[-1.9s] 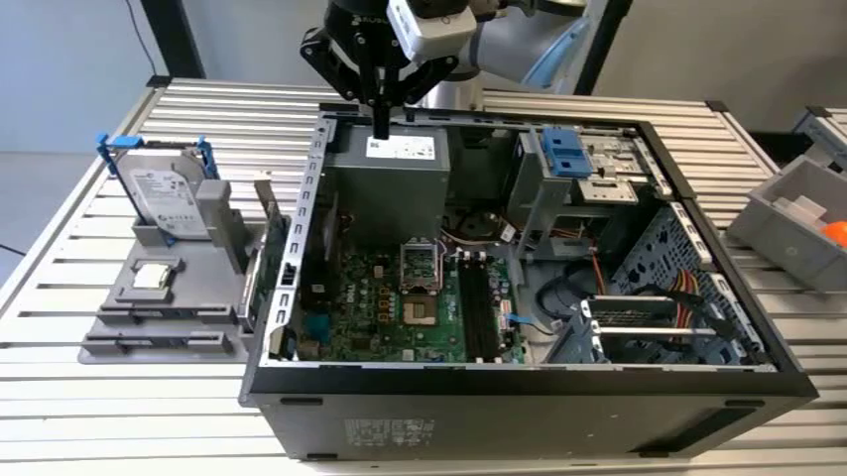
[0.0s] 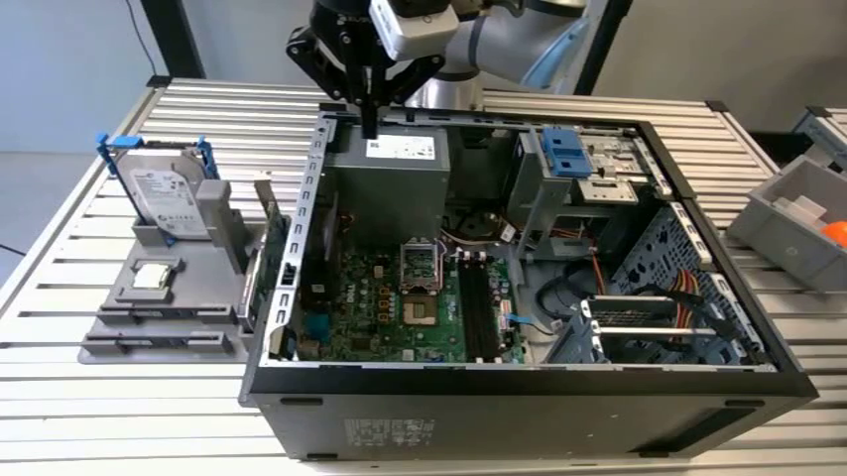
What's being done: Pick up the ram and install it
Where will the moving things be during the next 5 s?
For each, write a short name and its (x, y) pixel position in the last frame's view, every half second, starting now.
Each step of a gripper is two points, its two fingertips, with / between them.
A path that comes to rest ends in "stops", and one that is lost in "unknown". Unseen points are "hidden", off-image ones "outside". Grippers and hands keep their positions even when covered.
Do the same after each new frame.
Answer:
gripper: (371, 133)/(371, 133) (367, 132)/(367, 132) (363, 132)/(363, 132) (361, 132)/(361, 132) (358, 132)/(358, 132) (355, 132)/(355, 132) (352, 132)/(352, 132) (350, 132)/(350, 132) (347, 132)/(347, 132) stops

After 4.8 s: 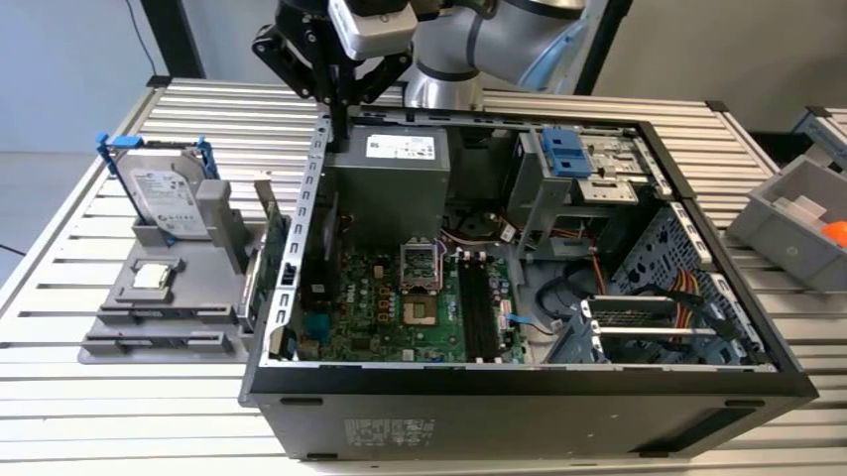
gripper: (344, 132)/(344, 132) (341, 132)/(341, 132) (339, 132)/(339, 132) (336, 131)/(336, 131) (333, 131)/(333, 131) (330, 131)/(330, 131) (327, 131)/(327, 131) (324, 131)/(324, 131) (321, 131)/(321, 131) stops

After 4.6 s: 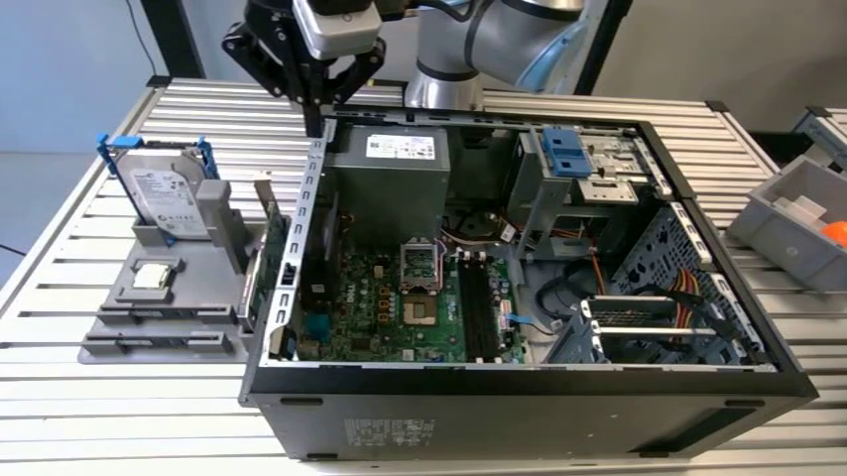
gripper: (318, 131)/(318, 131) (315, 131)/(315, 131) (311, 131)/(311, 131) (304, 131)/(304, 131) (295, 130)/(295, 130) (287, 130)/(287, 130) (280, 130)/(280, 130) (275, 130)/(275, 130) (271, 129)/(271, 129) (265, 129)/(265, 129) (260, 129)/(260, 129)

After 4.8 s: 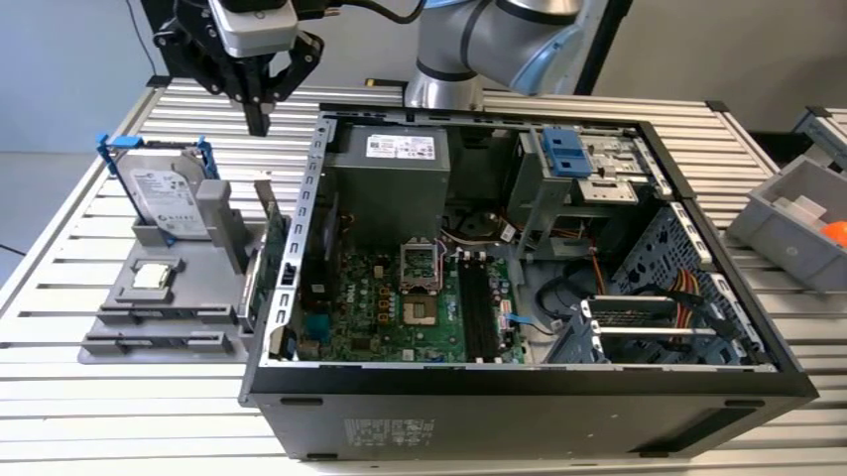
gripper: (262, 129)/(262, 129) (258, 129)/(258, 129) (255, 129)/(255, 129) (251, 129)/(251, 129) (248, 129)/(248, 129) (244, 129)/(244, 129) (239, 128)/(239, 128) (233, 128)/(233, 128) (223, 128)/(223, 128) (212, 127)/(212, 127) (203, 127)/(203, 127)

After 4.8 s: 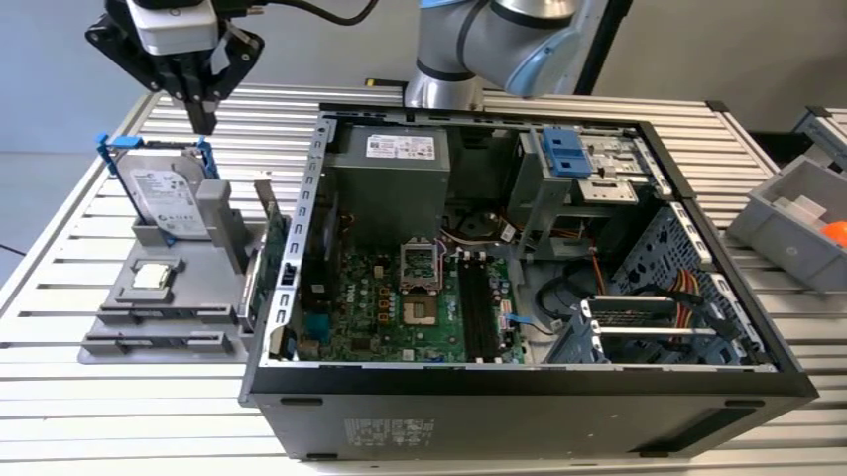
gripper: (206, 127)/(206, 127) (198, 127)/(198, 127) (193, 127)/(193, 127) (189, 127)/(189, 127) (183, 126)/(183, 126) (174, 126)/(174, 126) (165, 125)/(165, 125) (156, 125)/(156, 125) (147, 124)/(147, 124) (141, 124)/(141, 124) (138, 124)/(138, 124)

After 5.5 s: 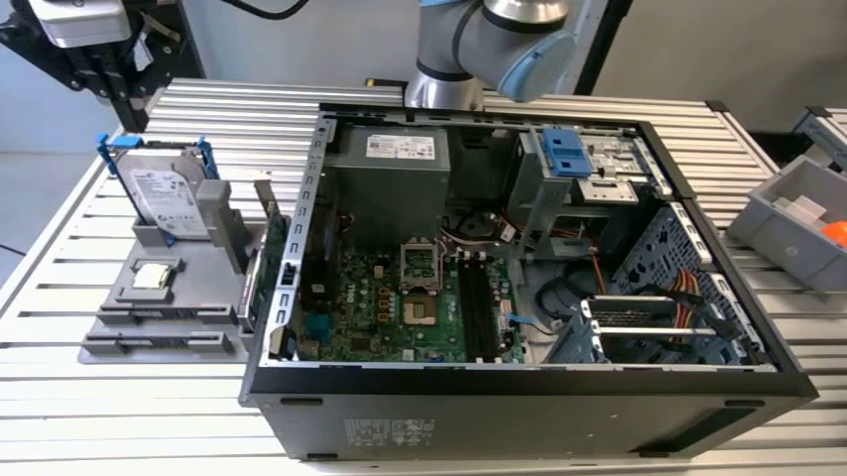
gripper: (139, 125)/(139, 125) (146, 128)/(146, 128) (144, 127)/(144, 127) (143, 127)/(143, 127) (142, 128)/(142, 128) (139, 134)/(139, 134) (135, 142)/(135, 142) (131, 150)/(131, 150) (125, 160)/(125, 160) (120, 164)/(120, 164) (113, 174)/(113, 174)

